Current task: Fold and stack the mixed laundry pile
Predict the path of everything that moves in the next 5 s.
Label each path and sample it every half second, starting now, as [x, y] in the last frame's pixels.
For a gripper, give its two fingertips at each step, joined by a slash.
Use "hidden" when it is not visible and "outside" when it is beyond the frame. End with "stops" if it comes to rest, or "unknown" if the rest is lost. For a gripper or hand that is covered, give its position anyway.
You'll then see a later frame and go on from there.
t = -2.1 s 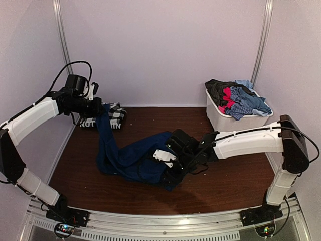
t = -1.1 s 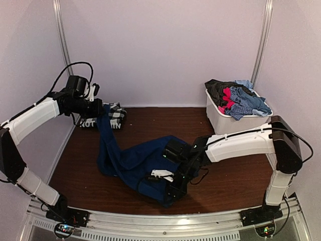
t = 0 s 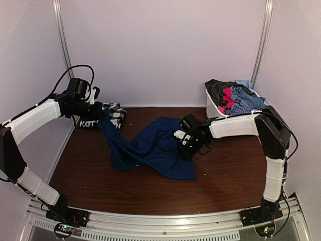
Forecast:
navy blue T-shirt: [150, 148] [153, 147] [152, 147] [161, 152] [163, 157] [153, 151] [150, 149] [151, 146] [154, 142] [156, 136] [151, 122]
robot's left gripper: [104, 116]/[105, 116] [105, 118]/[106, 118] [103, 118]/[104, 118] [124, 162]/[128, 168] [123, 167]/[130, 170] [116, 148]/[116, 148] [98, 145]/[105, 144] [98, 178]/[106, 177] [105, 180]/[109, 180] [102, 105]/[102, 105] [68, 52]/[68, 52]
robot's right gripper: [180, 158]/[186, 153] [176, 180]/[180, 173] [179, 175]/[179, 175] [211, 119]/[211, 119] [211, 127]/[211, 127] [206, 137]/[206, 137] [197, 143]/[197, 143] [197, 146]/[197, 145] [199, 146]/[199, 146] [206, 113]/[206, 113] [221, 60]/[221, 60]

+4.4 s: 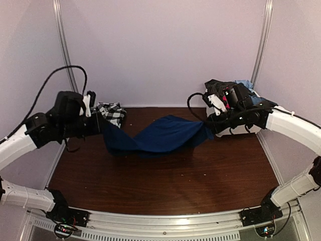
navy blue T-shirt: [157, 138] [152, 123] [147, 109] [144, 107] [144, 114] [144, 121] [148, 143] [148, 151] [150, 155] [153, 159] [154, 160]
robot's left gripper: [107, 123]/[107, 123] [72, 56]/[72, 56] [87, 60]/[87, 60] [78, 17]/[78, 17] [92, 104]/[92, 104] [91, 115]/[91, 115] [90, 168]/[90, 168] [82, 177]/[82, 177] [92, 185]/[92, 185] [95, 167]/[109, 167] [110, 143]/[111, 143]
robot's right gripper: [205, 124]/[205, 124] [219, 59]/[219, 59] [210, 71]/[210, 71] [211, 26]/[212, 26] [195, 104]/[195, 104] [197, 117]/[197, 117] [196, 172]/[196, 172] [211, 168]/[211, 167] [211, 175]/[211, 175] [204, 172]/[217, 168] [194, 158]/[204, 155]

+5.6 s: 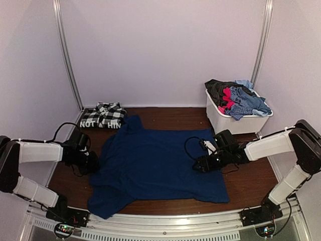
navy blue T-shirt: [154, 167] [155, 172] [155, 176] [156, 180] [156, 181] [156, 182] [156, 182] [156, 180] [156, 177] [154, 177] [154, 176]
robot's left gripper: [98, 168]/[99, 168] [89, 157]/[92, 156] [116, 141]/[116, 141] [100, 166]/[101, 166] [108, 138]/[112, 136] [118, 128]/[126, 126] [122, 139]/[128, 140] [111, 138]/[111, 138] [103, 141]/[103, 141] [97, 134]/[97, 134] [98, 131]/[98, 131]
robot's right gripper: [193, 170]/[202, 169] [196, 174]/[207, 173] [191, 148]/[200, 148] [196, 160]/[204, 161] [202, 161]/[211, 162] [211, 156]/[220, 156] [217, 157]/[229, 155] [211, 146]/[221, 144] [205, 140]/[214, 136] [195, 129]/[204, 125] [193, 136]/[201, 132]

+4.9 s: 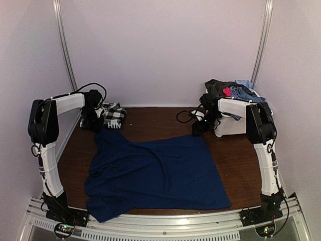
navy blue T-shirt: [154, 176] [153, 174] [152, 166] [151, 163] [151, 166] [151, 170] stops
robot's left gripper: [98, 132]/[98, 132] [102, 118]/[102, 118] [107, 105]/[107, 105] [107, 116]/[107, 116] [105, 116]/[105, 116] [104, 141]/[104, 141] [103, 150]/[103, 150] [106, 157]/[111, 159] [107, 141]/[114, 141] [111, 147]/[114, 147] [117, 153]/[117, 153]
robot's right gripper: [193, 136]/[201, 132] [197, 134]/[197, 134] [203, 119]/[203, 119] [202, 121]/[202, 121] [204, 120]/[204, 120] [210, 140]/[210, 140] [209, 142]/[210, 142] [210, 148]/[216, 144] [205, 143]/[212, 139] stops

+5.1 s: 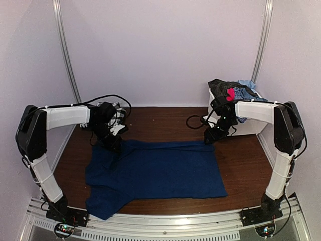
robot's left gripper: [120, 153]/[120, 153] [121, 167]/[121, 167] [121, 161]/[126, 164] [134, 156]/[139, 158] [135, 158]/[139, 160] [136, 157]/[136, 157] [133, 163]/[133, 163] [125, 152]/[130, 153] [99, 136]/[104, 134] [99, 143]/[105, 140] [101, 143]/[101, 143]
robot's right gripper: [205, 144]/[212, 141] [206, 145]/[213, 142] [209, 149]/[215, 145] [205, 146]/[210, 143] [207, 147]/[209, 146] [209, 146]/[209, 145] [211, 152]/[211, 151] [208, 153]/[215, 148] [200, 140]/[205, 136] [202, 146]/[207, 142] [206, 144]/[206, 143]

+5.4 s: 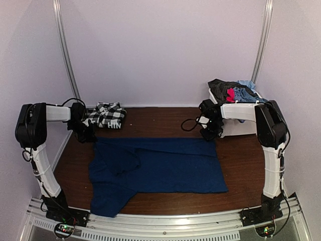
navy blue T-shirt: [150, 169] [149, 165] [149, 165] [146, 159] [144, 154] [144, 154] [144, 154] [144, 154] [145, 151] [147, 147] [149, 143]
robot's left gripper: [96, 141]/[96, 141] [92, 137]/[97, 134] [102, 154]/[108, 152] [102, 139]/[107, 137] [96, 149]/[102, 146] [91, 180]/[97, 177] [91, 188]/[98, 184] [94, 189]/[96, 189] [97, 168]/[97, 168] [96, 141]/[96, 141] [101, 129]/[101, 129]
robot's right gripper: [209, 139]/[209, 139] [202, 132]/[208, 129] [198, 144]/[204, 141] [191, 137]/[197, 135] [200, 145]/[207, 142] [209, 175]/[218, 175] [207, 172]/[210, 172] [209, 172]/[209, 172] [208, 164]/[209, 164] [211, 147]/[212, 147] [212, 142]/[212, 142]

